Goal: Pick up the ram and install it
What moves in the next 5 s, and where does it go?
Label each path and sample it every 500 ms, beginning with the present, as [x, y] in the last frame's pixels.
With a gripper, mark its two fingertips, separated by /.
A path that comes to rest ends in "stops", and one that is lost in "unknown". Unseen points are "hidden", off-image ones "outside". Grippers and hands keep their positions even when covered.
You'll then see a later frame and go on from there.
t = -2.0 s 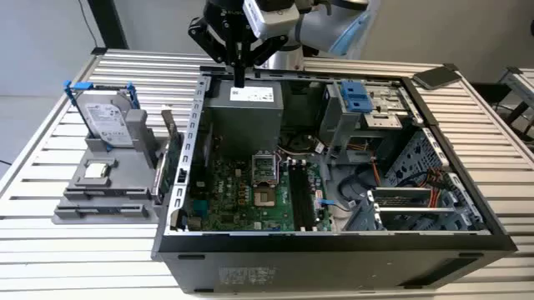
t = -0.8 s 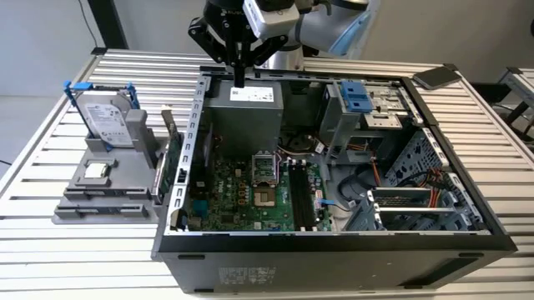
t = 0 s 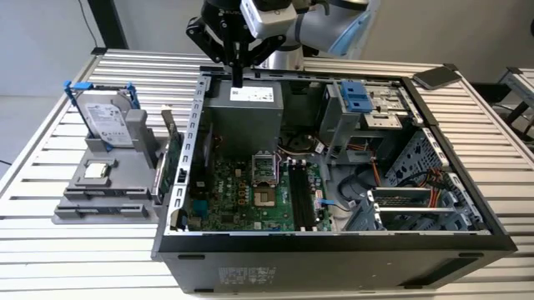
gripper: [239, 83]/[239, 83] [233, 83]/[233, 83] [226, 83]/[226, 83] [220, 83]/[220, 83] [214, 83]/[214, 83] [207, 82]/[207, 82] [197, 82]/[197, 82] [189, 82]/[189, 82] [182, 82]/[182, 82] [175, 81]/[175, 81] [170, 81]/[170, 81]

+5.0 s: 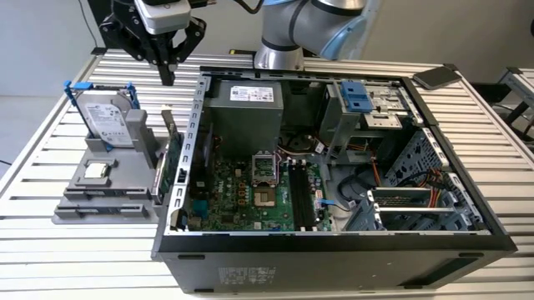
gripper: [170, 81]/[170, 81] [166, 81]/[166, 81] [161, 81]/[161, 81] [155, 81]/[155, 81] [149, 80]/[149, 80] [145, 80]/[145, 80] [141, 80]/[141, 80] [137, 80]/[137, 80] [133, 80]/[133, 80] [128, 80]/[128, 80] [122, 80]/[122, 80]

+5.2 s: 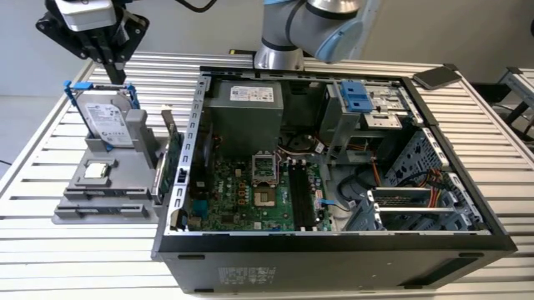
gripper: [119, 80]/[119, 80] [114, 79]/[114, 79] [108, 79]/[108, 79] [102, 79]/[102, 79] [96, 79]/[96, 79] [90, 79]/[90, 79] [85, 78]/[85, 78] stops

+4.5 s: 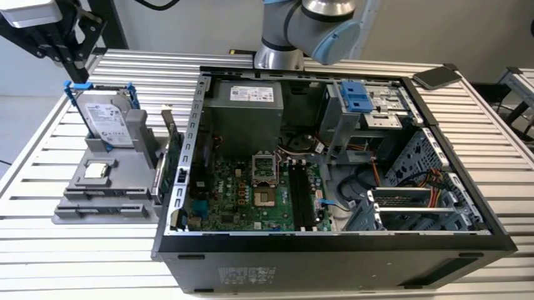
gripper: [82, 78]/[82, 78] [81, 79]/[81, 79] [79, 81]/[79, 81] [76, 83]/[76, 83] [73, 85]/[73, 85] [71, 87]/[71, 87] [68, 91]/[68, 91] [65, 96]/[65, 96] [61, 102]/[61, 102] [58, 108]/[58, 108] [54, 113]/[54, 113]

